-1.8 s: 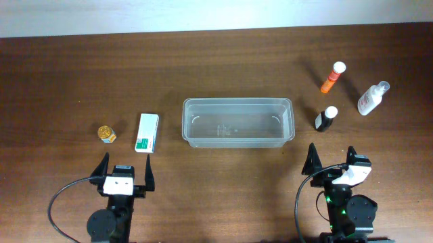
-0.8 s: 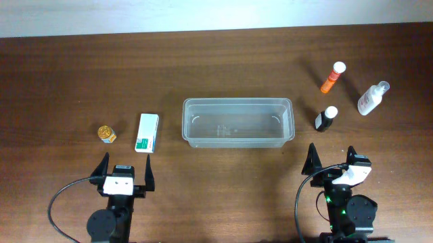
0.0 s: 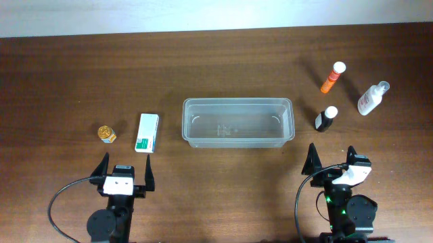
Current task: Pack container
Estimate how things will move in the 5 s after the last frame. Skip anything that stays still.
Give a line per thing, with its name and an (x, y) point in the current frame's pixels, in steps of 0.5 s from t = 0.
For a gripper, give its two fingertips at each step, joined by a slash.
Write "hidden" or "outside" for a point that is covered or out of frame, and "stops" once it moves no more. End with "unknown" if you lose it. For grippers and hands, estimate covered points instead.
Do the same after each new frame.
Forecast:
robot's right gripper: (312, 145)/(345, 148) (312, 145)/(345, 148) (312, 145)/(344, 148) (304, 145)/(332, 139) (329, 125)/(367, 131) (320, 106)/(358, 109) (318, 115)/(351, 117) (316, 115)/(347, 118) (313, 117)/(343, 119) (314, 118)/(341, 120) (315, 115)/(340, 117)

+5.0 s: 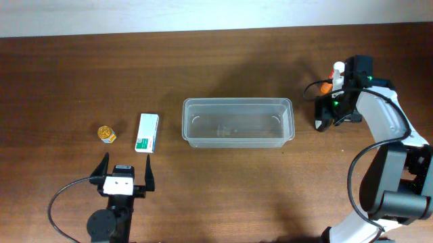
dark bottle with white cap: (326, 119) (326, 119) (327, 119) (327, 112) (327, 106) (304, 103) (281, 102) (278, 105) (277, 113) (275, 122) (273, 129)
robot's right gripper: (315, 115)/(340, 117) (317, 115)/(336, 116) (320, 115)/(331, 116) (321, 118)/(330, 118) (323, 106)/(328, 107) (311, 95)/(316, 96) (277, 100)/(283, 99) (273, 105)/(279, 104) (271, 110)/(279, 110) stops

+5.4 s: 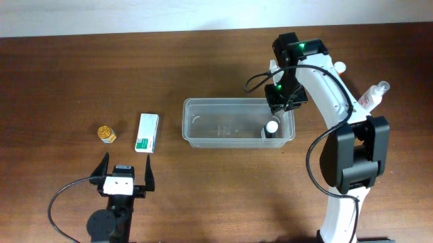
robot's right gripper: (273, 112)/(281, 111) (279, 87)/(298, 86) (322, 57)/(349, 60) (321, 63)/(349, 65) (342, 66)/(368, 73) (377, 67)/(405, 84) (380, 73)/(411, 84) (372, 87)/(402, 92) (363, 96)/(391, 99) (360, 96)/(386, 98) (363, 94)/(382, 96)

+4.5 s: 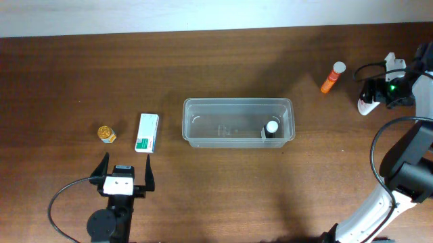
white bottle with clear cap: (372, 99) (372, 99) (372, 99) (372, 99) (371, 92) (370, 76) (335, 69) (299, 79) (263, 92) (256, 115) (254, 117)
robot's right gripper: (360, 96)/(386, 98) (363, 94)/(382, 96) (366, 95)/(378, 95) (367, 94)/(374, 94) (365, 94)/(371, 95) (375, 67)/(381, 69) (335, 60)/(342, 61) (290, 72)/(297, 70) (257, 88)/(264, 86) (250, 108)/(258, 107) (249, 111)/(256, 110)

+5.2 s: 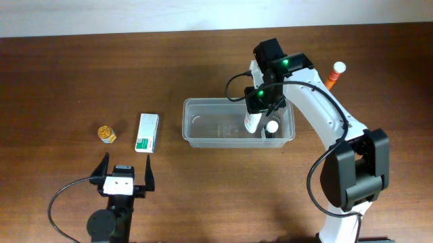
dark bottle with white cap: (270, 130) (270, 130) (270, 130) (270, 130) (271, 130) (274, 130) (278, 130) stops
white bottle with clear cap: (254, 117) (254, 119) (256, 119) (258, 119) (260, 119) (266, 118) (273, 117) (277, 117) (278, 117) stops
robot's right gripper: (249, 111)/(257, 110) (248, 111)/(257, 110) (252, 111)/(261, 109) (255, 111)/(262, 110) (257, 111)/(264, 110) (261, 110)/(268, 109) (267, 111)/(275, 110) (270, 111)/(278, 109) (269, 112)/(285, 109) (266, 95)/(291, 91) (312, 69)/(349, 71)

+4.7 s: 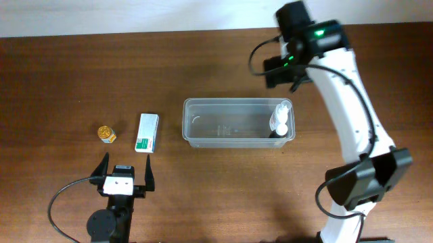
robot's right gripper: (274, 80)/(307, 75) (322, 59)/(359, 63) (317, 64)/(349, 70) (321, 60)/(351, 67) (326, 63)/(355, 71) (324, 70)/(347, 76) (327, 70)/(344, 74) (330, 68)/(341, 71) (331, 70)/(340, 72) stops

